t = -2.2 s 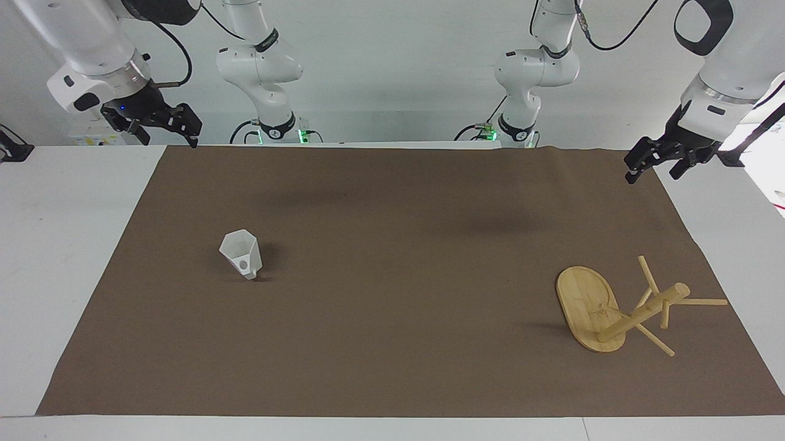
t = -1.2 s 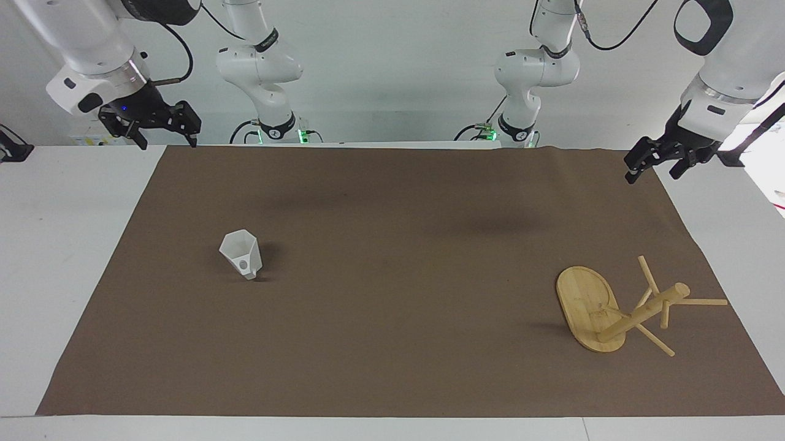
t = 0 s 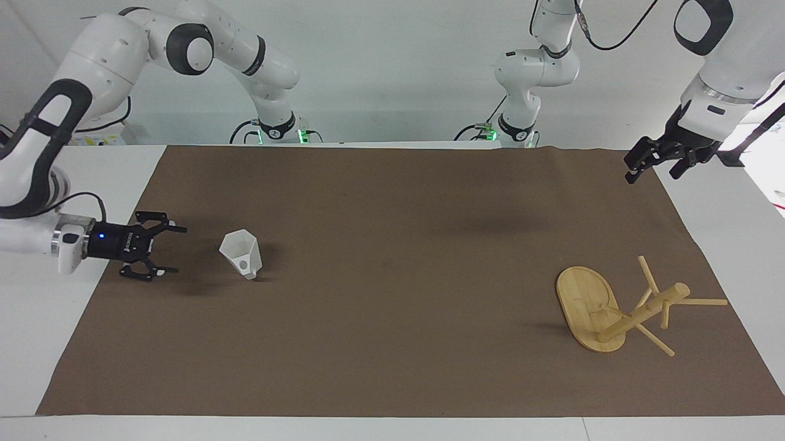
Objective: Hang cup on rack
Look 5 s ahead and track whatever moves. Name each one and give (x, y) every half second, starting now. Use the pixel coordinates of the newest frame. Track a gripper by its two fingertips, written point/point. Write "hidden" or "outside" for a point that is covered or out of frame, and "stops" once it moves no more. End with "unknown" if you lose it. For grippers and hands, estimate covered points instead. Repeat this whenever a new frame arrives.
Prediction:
white faceted cup: (242, 254) (242, 254) (242, 254) (242, 254) (243, 253) (244, 252) (250, 253) (295, 263) (367, 266) (424, 257) (441, 251)
robot's left gripper: (633, 179)/(674, 174) (633, 179)/(674, 174) (633, 179)/(674, 174) (633, 179)/(674, 174) (633, 179)/(674, 174) (633, 179)/(674, 174) (633, 179)/(674, 174) (621, 170)/(662, 166) (572, 171)/(611, 163) (497, 194)/(529, 180) (447, 226)/(473, 206)
robot's right gripper: (181, 270)/(188, 234) (211, 275)/(215, 243) (229, 275)/(232, 245) (240, 276)/(242, 247) (251, 275)/(252, 246) (256, 272)/(257, 243) (262, 269)/(263, 246) (305, 281)/(308, 255) (383, 293)/(390, 266) (442, 273)/(449, 247) (445, 272)/(452, 247)

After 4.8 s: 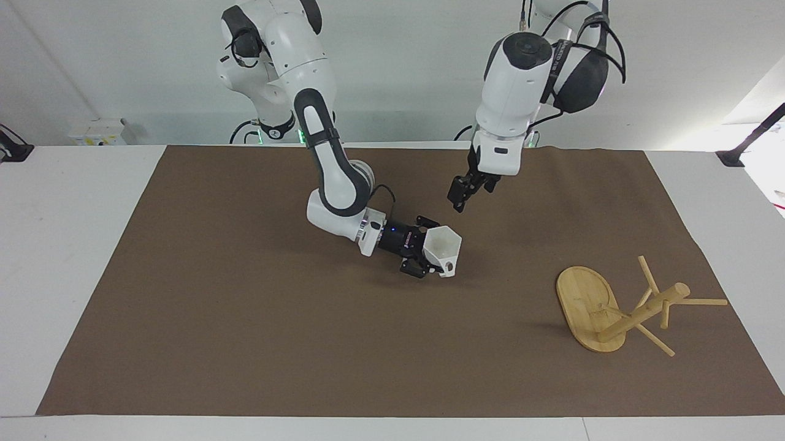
white faceted cup: (442, 250) (440, 253) (439, 253) (440, 255) (454, 279) (483, 296) (507, 279) (547, 298) (570, 310) (582, 314) (595, 315)
robot's left gripper: (462, 209)/(490, 191) (444, 241)/(467, 220) (448, 245)/(457, 236) (451, 242)/(452, 241) (460, 259)/(461, 259) (495, 283)/(495, 282) (514, 268)/(514, 268) (554, 284)/(554, 284) (571, 295)/(571, 294) (582, 297)/(582, 297) (593, 298)/(593, 298)
robot's right gripper: (446, 271)/(453, 245) (445, 272)/(452, 247) (443, 273)/(450, 248) (443, 273)/(450, 248) (409, 291)/(422, 258) (328, 302)/(340, 268) (241, 287)/(253, 251) (167, 223)/(198, 191) (141, 170)/(187, 155) (132, 149)/(178, 146) (141, 141)/(185, 141)

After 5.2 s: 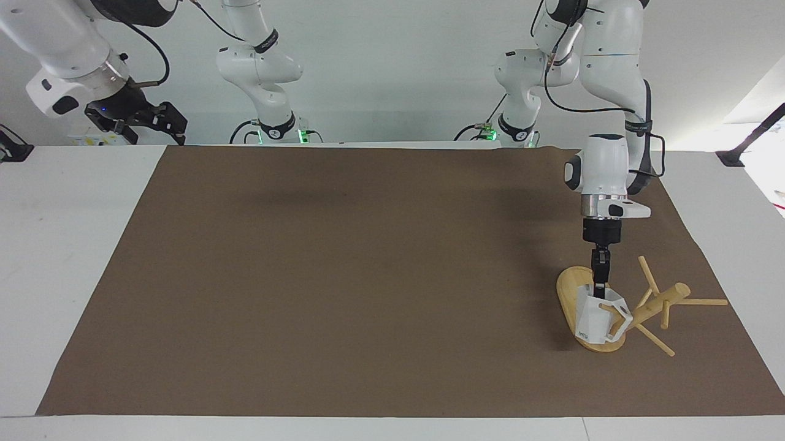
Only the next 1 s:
robot's left gripper: (601, 298)/(600, 298) (613, 298)/(611, 286) (627, 247)/(631, 223)

